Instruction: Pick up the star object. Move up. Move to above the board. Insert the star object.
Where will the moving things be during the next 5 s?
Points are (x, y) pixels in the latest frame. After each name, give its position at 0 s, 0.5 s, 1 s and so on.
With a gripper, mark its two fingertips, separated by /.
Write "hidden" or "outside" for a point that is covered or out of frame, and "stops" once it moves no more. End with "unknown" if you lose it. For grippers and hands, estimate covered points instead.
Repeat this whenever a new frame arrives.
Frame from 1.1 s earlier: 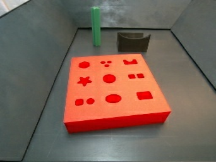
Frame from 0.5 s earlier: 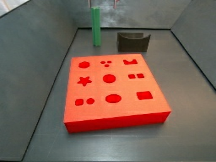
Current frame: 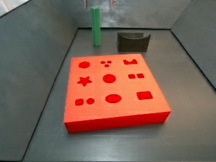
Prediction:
green star peg: (96, 27) (96, 27) (93, 27) (95, 24) (96, 22) (97, 13) (100, 6) (101, 2) (101, 1) (100, 1) (90, 10)
gripper: (110, 10)/(89, 9) (105, 19)/(84, 19) (99, 18)/(90, 17) (101, 16)/(92, 16) (101, 14)/(92, 14) outside outside outside outside outside outside

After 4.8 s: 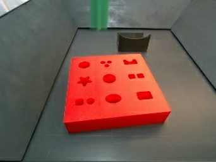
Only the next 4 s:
green star peg: (100, 1) (76, 25) (79, 44) (80, 48) (81, 52) (84, 53) (84, 59) (79, 66) (80, 70)
gripper: outside (90, 1)/outside (91, 30)/(73, 27) (96, 38)/(79, 36) (93, 40)/(76, 38) (95, 40)/(78, 38) (94, 45)/(78, 44) (88, 56)/(72, 56) (89, 59)/(74, 60)

